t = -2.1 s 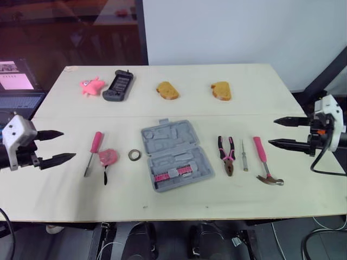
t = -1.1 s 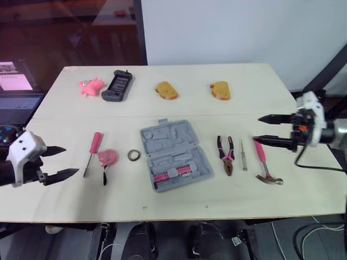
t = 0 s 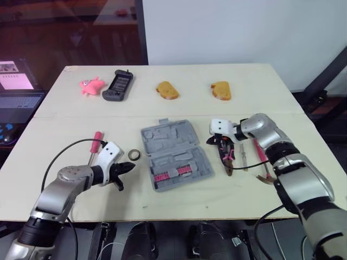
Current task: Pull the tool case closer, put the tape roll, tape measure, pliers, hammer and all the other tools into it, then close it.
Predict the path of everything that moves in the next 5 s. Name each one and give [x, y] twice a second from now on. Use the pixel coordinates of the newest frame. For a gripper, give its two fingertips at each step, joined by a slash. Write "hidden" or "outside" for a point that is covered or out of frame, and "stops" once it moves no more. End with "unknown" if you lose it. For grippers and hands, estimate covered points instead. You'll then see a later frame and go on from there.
grey tool case: [176, 156] [176, 155] [176, 154] [178, 158] [179, 163] [179, 169] [179, 172] [177, 178] [176, 188] [176, 192] [176, 194]
left gripper: [134, 164]/[136, 166] [142, 158]/[143, 160] [150, 153]/[151, 154] [151, 156]/[152, 157] [152, 159]/[153, 160] [152, 162]/[153, 164] [151, 166]/[152, 167] [150, 171]/[151, 172] [147, 181]/[149, 182] [145, 185]/[147, 187] [144, 187]/[145, 190]
right gripper: [207, 141]/[206, 143] [201, 142]/[201, 144] [196, 144]/[196, 145] [199, 148]/[198, 150] [201, 154]/[200, 156] [202, 164]/[202, 165] [202, 166]/[201, 167] [202, 172]/[201, 174] [202, 181]/[201, 182] [202, 184]/[201, 186] [202, 186]/[201, 188]

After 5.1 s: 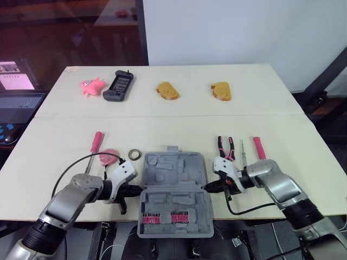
black tape roll: [134, 155] [134, 155] [134, 155] [134, 155] [134, 155] [134, 155] [134, 155] [134, 155] [134, 154] [136, 154] [145, 155]
left gripper: [143, 188]/[144, 190] [111, 171]/[117, 179] [32, 165]/[56, 175] [39, 171]/[64, 181] [50, 174]/[74, 184] [80, 166]/[96, 177] [110, 157]/[118, 169] [131, 152]/[133, 165] [136, 152]/[136, 161] [139, 152]/[140, 158] [148, 153]/[148, 160]
right gripper: [202, 187]/[201, 188] [228, 169]/[227, 175] [284, 152]/[275, 168] [248, 134]/[246, 154] [218, 121]/[221, 143] [210, 122]/[210, 146] [202, 124]/[200, 150] [199, 125]/[195, 151] [203, 125]/[196, 151] [204, 127]/[197, 153] [206, 132]/[199, 158]

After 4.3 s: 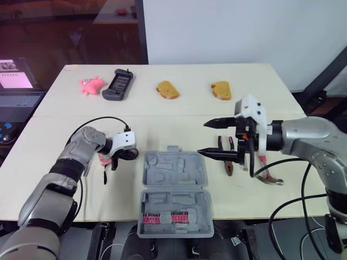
black tape roll: [133, 153] [141, 154] [150, 156] [154, 158] stops
left gripper: [136, 152]/[136, 158] [144, 153]/[145, 159] [153, 154]/[153, 160] [157, 157]/[157, 163] [158, 158]/[157, 163] [159, 156]/[158, 163] [158, 150]/[159, 160] [159, 148]/[160, 158] [161, 152]/[163, 156] [163, 143]/[165, 149] [116, 136]/[128, 152]
right gripper: [203, 125]/[197, 151] [205, 130]/[198, 156] [206, 135]/[200, 162] [207, 137]/[200, 163] [207, 136]/[200, 162] [207, 135]/[200, 161] [207, 135]/[199, 161] [207, 135]/[200, 161] [209, 132]/[202, 158] [214, 127]/[205, 153] [250, 138]/[239, 157]

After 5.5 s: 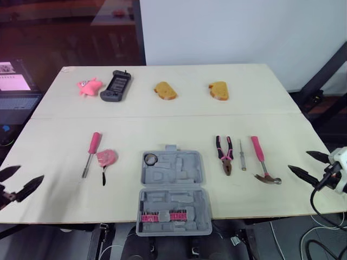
pink tape measure: [108, 158] [108, 158] [108, 158] [108, 158] [108, 158] [108, 158] [108, 158] [110, 156] [113, 157] [119, 173] [126, 194]
left gripper: [21, 165]/[44, 175] [21, 168]/[44, 178] [100, 150]/[109, 172] [128, 150]/[134, 174] [106, 167]/[126, 180] [98, 170]/[119, 171] [104, 170]/[117, 168] [107, 166]/[114, 165] [113, 165]/[115, 164] [123, 181]/[125, 180] [120, 205]/[122, 206]
right gripper: [306, 152]/[287, 165] [304, 149]/[287, 163] [249, 147]/[238, 168] [223, 143]/[213, 169] [202, 140]/[201, 170] [196, 142]/[199, 171] [195, 146]/[197, 174] [197, 146]/[198, 173] [199, 146]/[199, 173] [199, 149]/[198, 175] [195, 152]/[192, 178]

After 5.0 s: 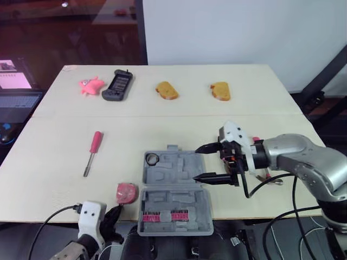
pink tape measure: [126, 194] [125, 198] [124, 197] [124, 197] [124, 197] [124, 197] [125, 196] [120, 186] [123, 183] [146, 178] [168, 172]
left gripper: [120, 205]/[122, 206] [118, 209]/[120, 209] [97, 202]/[114, 210] [93, 180]/[100, 205] [113, 178]/[111, 206] [127, 183]/[121, 210] [130, 185]/[127, 207] [124, 174]/[123, 197] [127, 171]/[125, 194] [149, 165]/[148, 190] [171, 158]/[170, 185]
right gripper: [195, 152]/[192, 178] [193, 149]/[191, 175] [193, 149]/[191, 176] [195, 156]/[196, 185] [201, 160]/[203, 190] [205, 159]/[207, 190] [206, 154]/[208, 185] [205, 157]/[207, 186] [201, 155]/[199, 183] [185, 161]/[183, 177] [170, 168]/[168, 171]

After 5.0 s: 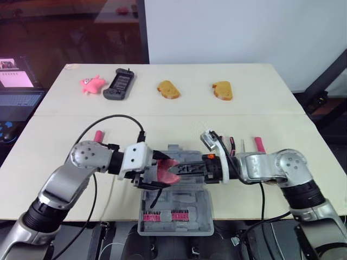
pink tape measure: [168, 172] [173, 174] [212, 168] [230, 192] [227, 193] [228, 193] [228, 193] [228, 193] [228, 193] [226, 192] [224, 189]
left gripper: [171, 158]/[170, 185] [174, 156]/[172, 188] [150, 160]/[151, 193] [144, 177]/[148, 212] [144, 183]/[149, 219] [143, 175]/[147, 210] [140, 161]/[141, 194] [144, 164]/[145, 197] [145, 168]/[145, 204] [145, 172]/[144, 208] [144, 173]/[143, 209]
right gripper: [170, 168]/[168, 171] [172, 166]/[171, 168] [211, 161]/[210, 163] [229, 185]/[227, 187] [225, 185]/[224, 187] [231, 180]/[229, 189] [249, 170]/[245, 194] [232, 176]/[236, 204] [223, 181]/[227, 208] [222, 182]/[223, 204] [221, 180]/[220, 200]

